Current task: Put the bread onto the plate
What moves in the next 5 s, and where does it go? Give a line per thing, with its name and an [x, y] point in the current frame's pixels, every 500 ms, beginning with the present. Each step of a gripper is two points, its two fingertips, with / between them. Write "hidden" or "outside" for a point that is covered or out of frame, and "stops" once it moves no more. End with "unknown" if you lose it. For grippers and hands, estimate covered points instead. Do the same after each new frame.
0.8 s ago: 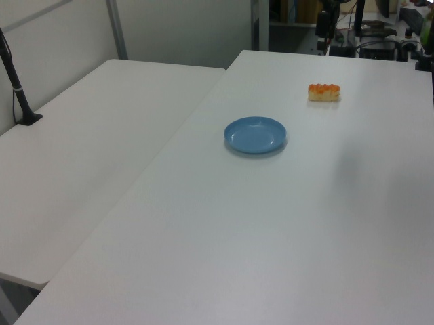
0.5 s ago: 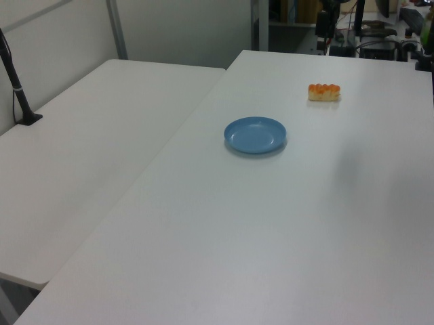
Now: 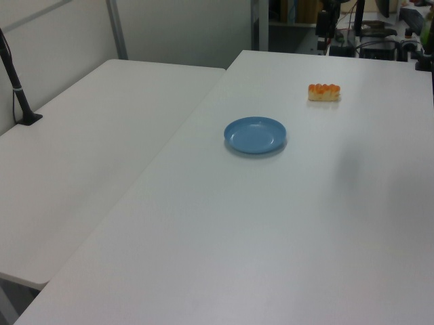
orange-topped bread: [324, 93] [324, 93] [324, 93] [324, 93] [324, 93] [324, 93] [324, 93] [322, 92] [300, 80] [267, 107] [260, 122]
gripper: [329, 38]/[321, 50] [333, 40]/[326, 52] [340, 42]/[333, 54] [350, 29]/[348, 41] [343, 46]/[340, 57] [330, 75]/[326, 87] [332, 82]/[328, 95] [329, 90]/[326, 98] [308, 81]/[305, 84] [272, 110]/[268, 113] [260, 124]/[253, 127]

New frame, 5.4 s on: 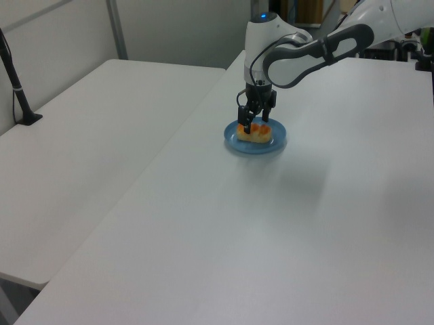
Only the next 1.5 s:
gripper: [264, 123]/[248, 132] [267, 108]/[248, 120] [317, 24]/[296, 32] [339, 11]/[324, 22]

